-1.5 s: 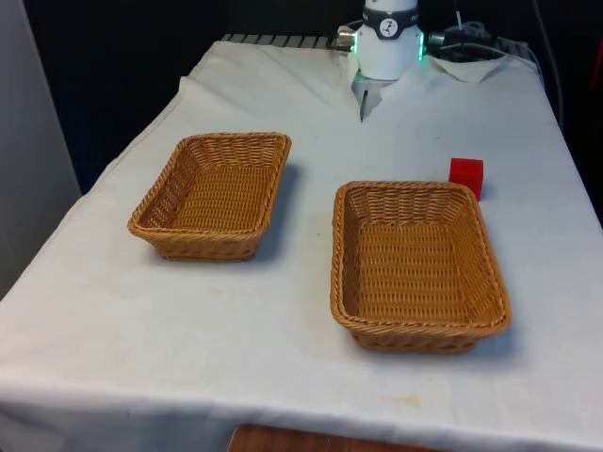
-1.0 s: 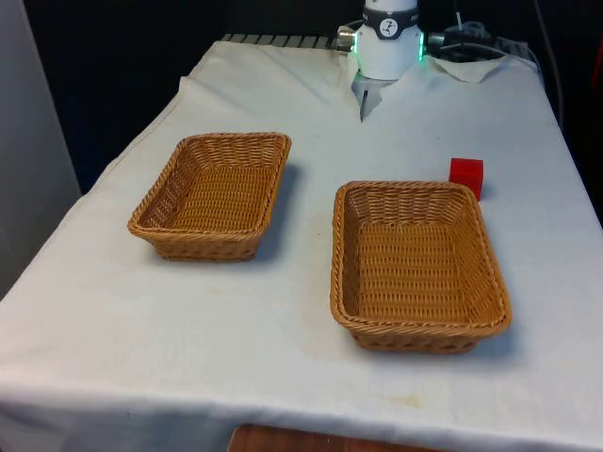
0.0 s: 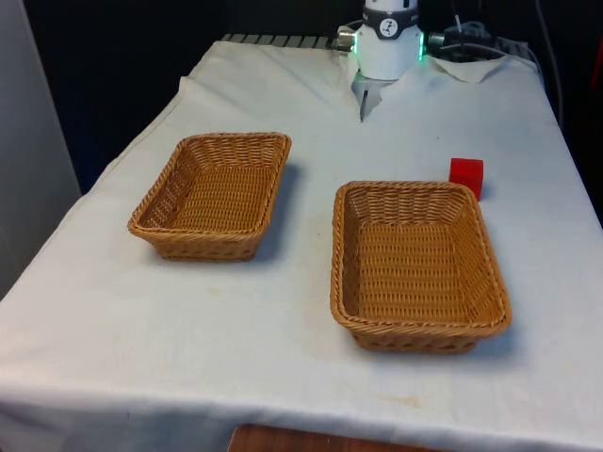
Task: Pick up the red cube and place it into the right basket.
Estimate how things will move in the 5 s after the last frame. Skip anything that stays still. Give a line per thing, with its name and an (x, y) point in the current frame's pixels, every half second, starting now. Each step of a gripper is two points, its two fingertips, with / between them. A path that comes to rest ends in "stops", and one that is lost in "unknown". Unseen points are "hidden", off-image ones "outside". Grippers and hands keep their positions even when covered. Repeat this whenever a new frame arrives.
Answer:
black two-finger gripper: outside outside (449, 71)/(522, 69) (458, 98)/(527, 94) (457, 121)/(524, 118) (452, 143)/(517, 141) (448, 160)/(511, 161) (436, 163)/(498, 165) (429, 169)/(491, 171) (435, 184)/(487, 187) (442, 184)/(479, 186)

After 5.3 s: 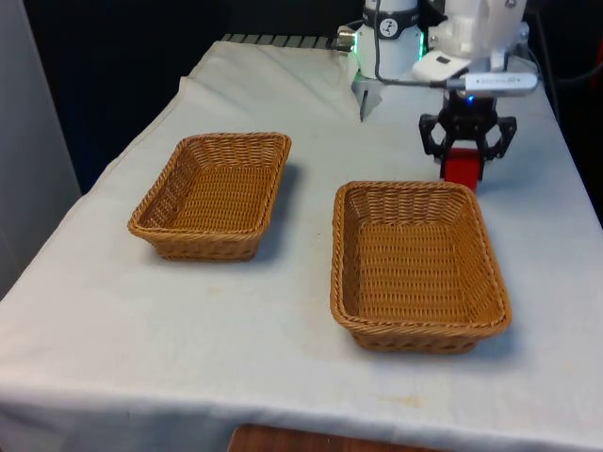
red cube: (462, 169) (465, 135) (455, 112) (425, 111) (389, 116) (352, 123) (315, 129) (276, 136) (237, 145) (221, 168) (227, 188)
black two-finger gripper: (442, 178)/(481, 181) (444, 145)/(485, 147) (435, 123)/(477, 123) (404, 122)/(446, 121) (369, 128)/(410, 128) (332, 133)/(373, 134) (295, 139)/(335, 141) (255, 146)/(295, 148) (217, 154)/(256, 157) (202, 176)/(240, 180) (195, 180)/(250, 184)

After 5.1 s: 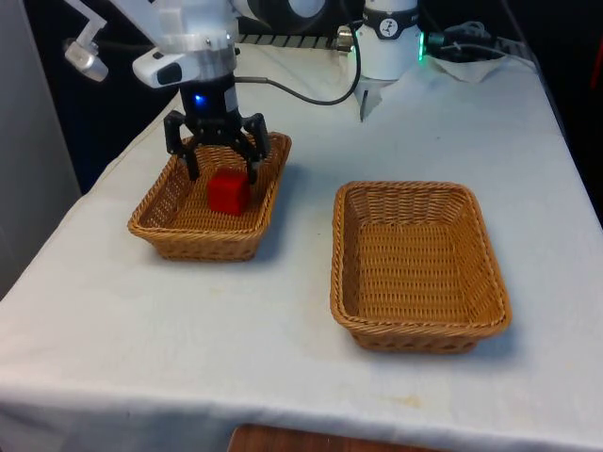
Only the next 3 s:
black two-finger gripper: (194, 180)/(253, 184) (188, 170)/(249, 172) (187, 146)/(252, 146) (201, 135)/(268, 136) (213, 126)/(282, 132) (242, 124)/(312, 128) (272, 121)/(343, 125)

